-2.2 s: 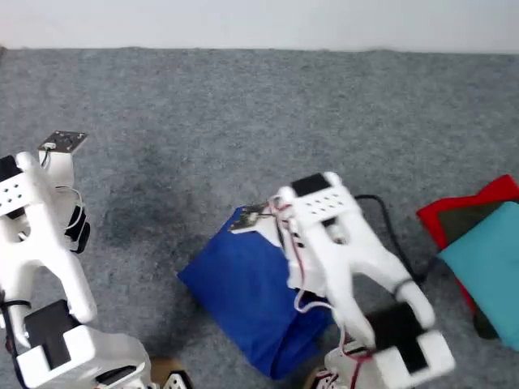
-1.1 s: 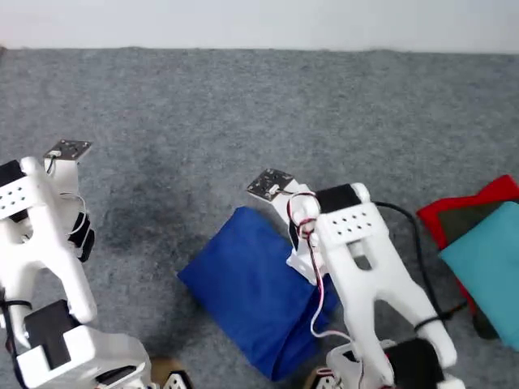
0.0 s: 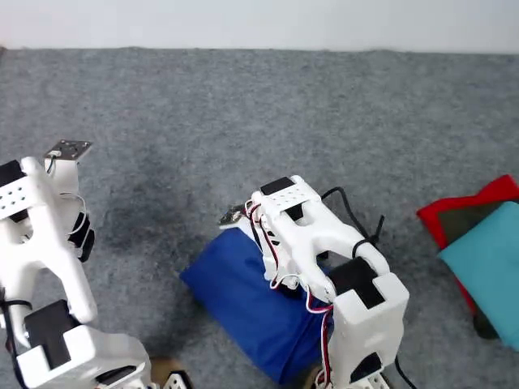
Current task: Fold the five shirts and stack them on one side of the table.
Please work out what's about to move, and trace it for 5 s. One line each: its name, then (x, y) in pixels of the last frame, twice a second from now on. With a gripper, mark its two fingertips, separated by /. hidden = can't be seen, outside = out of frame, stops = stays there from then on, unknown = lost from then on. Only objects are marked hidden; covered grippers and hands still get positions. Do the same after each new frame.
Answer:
folded blue shirt: (263, 295) (271, 288) (289, 275) (350, 227) (401, 227) (457, 240) (493, 253) (513, 259) stops
left gripper: (78, 259)/(84, 261) (78, 259)/(84, 261) (78, 259)/(84, 261) (78, 259)/(84, 261) (78, 259)/(84, 261) (78, 259)/(84, 261) (78, 259)/(84, 261) (78, 259)/(84, 261) (78, 259)/(84, 261) (75, 259)/(80, 261) (49, 259)/(58, 255)
right gripper: (300, 297)/(324, 264) (307, 279)/(320, 269) (328, 266)/(336, 260) (362, 233)/(370, 229) (412, 229)/(420, 229) (484, 242)/(491, 243) outside outside outside outside (398, 216)/(416, 214)

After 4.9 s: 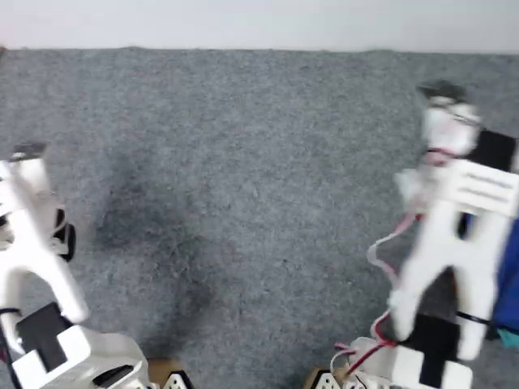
white printed shirt: hidden (8, 225) (8, 225) (6, 223) (9, 223) (10, 224) (13, 225) (21, 229) (99, 229) (199, 227) (196, 224)
left gripper: (62, 259)/(68, 260) (0, 259)/(17, 235) (0, 255)/(23, 241) (20, 229)/(28, 225) (75, 203)/(86, 202) (44, 225)/(62, 216) (10, 241)/(31, 225) (34, 216)/(46, 208) (110, 196)/(118, 194) (173, 184)/(188, 183) (61, 210)/(103, 199)
right gripper: (417, 216)/(436, 216) (321, 216)/(337, 209) (325, 216)/(341, 209) (333, 216)/(348, 210) (333, 222)/(348, 216) (334, 235)/(348, 229) (336, 240)/(349, 233) (336, 240)/(349, 233) (336, 240)/(349, 233) (321, 243)/(335, 235) (250, 259)/(270, 243)

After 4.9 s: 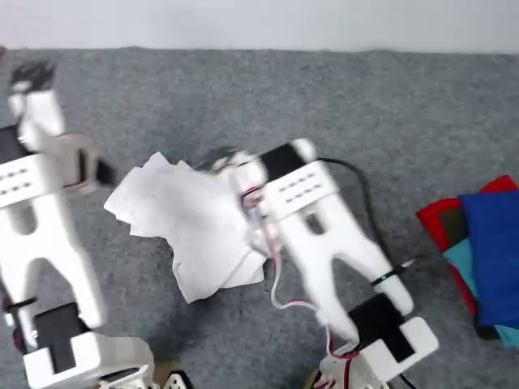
white printed shirt: (196, 224) (196, 224) (200, 218) (204, 213) (231, 214) (292, 224) (292, 225) (292, 226) (293, 231) (294, 241) (295, 250)
left gripper: (75, 193)/(116, 184) (7, 280)/(49, 259) (9, 287)/(51, 267) (10, 294)/(53, 275) (14, 296)/(57, 278) (21, 292)/(64, 273) (22, 290)/(65, 272) stops
right gripper: (264, 254)/(282, 240) (196, 279)/(222, 256) (214, 255)/(233, 239) (232, 231)/(245, 222) (286, 222)/(294, 218) (394, 233)/(402, 231) (353, 257)/(365, 247) (312, 282)/(329, 262) (290, 300)/(308, 278) (299, 307)/(311, 294) (312, 315)/(322, 309)

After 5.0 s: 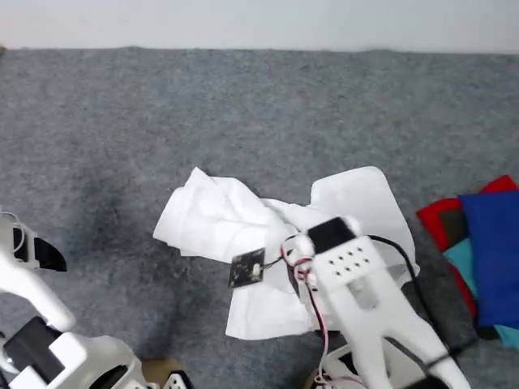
white printed shirt: (295, 250) (298, 254) (298, 254) (298, 254) (298, 254) (298, 254) (303, 229) (307, 219) (311, 215) stops
left gripper: (24, 288)/(66, 271) (24, 288)/(66, 271) (24, 288)/(66, 271) (24, 288)/(66, 271) (24, 288)/(66, 271) (26, 293)/(68, 277) (29, 298)/(71, 283) (67, 256)/(108, 245) (114, 202)/(155, 196) (160, 170)/(200, 169) (203, 169)/(245, 173)
right gripper: (312, 315)/(322, 309) (328, 308)/(347, 295) (375, 211)/(398, 203) (364, 200)/(388, 190) (353, 189)/(378, 177) (353, 187)/(364, 180) (363, 134)/(371, 130) (367, 124)/(380, 120) (370, 129)/(389, 125) (365, 155)/(388, 151) (347, 216)/(371, 207)

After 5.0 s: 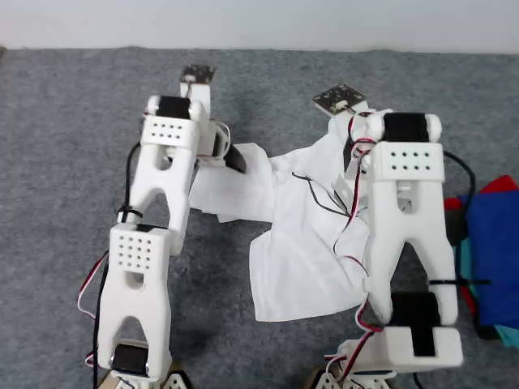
white printed shirt: (313, 212) (313, 212) (284, 203) (271, 217) stops
left gripper: (203, 169)/(245, 173) (222, 156)/(230, 158) (168, 146)/(175, 150) (126, 216)/(135, 219) (91, 186)/(116, 188) (78, 176)/(102, 180) (73, 179)/(94, 180) (115, 182)/(147, 183) (148, 188)/(192, 183) (161, 201)/(209, 190) (168, 218)/(184, 219)
right gripper: (347, 216)/(371, 207) (362, 236)/(379, 229) (363, 236)/(380, 229) (343, 249)/(366, 237) (307, 292)/(329, 259) (301, 301)/(317, 276) (346, 274)/(356, 266) (369, 242)/(381, 237) (375, 229)/(389, 224) stops

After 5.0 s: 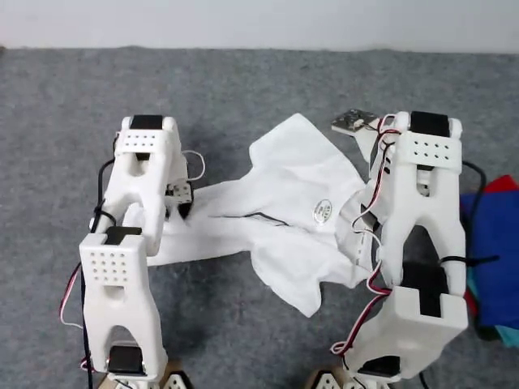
white printed shirt: (271, 220) (260, 214) (252, 222) (243, 231) (242, 233) (246, 231) (270, 224) (284, 219) stops
left gripper: (168, 218)/(184, 219) (165, 190)/(174, 192) (148, 232)/(170, 239) (131, 275)/(166, 286) (79, 277)/(109, 278) (43, 274)/(68, 268) (45, 276)/(73, 270) (67, 265)/(98, 263) (121, 238)/(153, 244) (175, 210)/(207, 225) (190, 215)/(197, 220)
right gripper: (375, 229)/(389, 224) (375, 229)/(388, 224) (377, 230)/(392, 225) (380, 231)/(395, 226) (356, 218)/(381, 208) (344, 202)/(371, 190) (369, 185)/(384, 179) (386, 176)/(394, 173) (391, 178)/(399, 174) (396, 180)/(404, 176) (397, 181)/(405, 177)

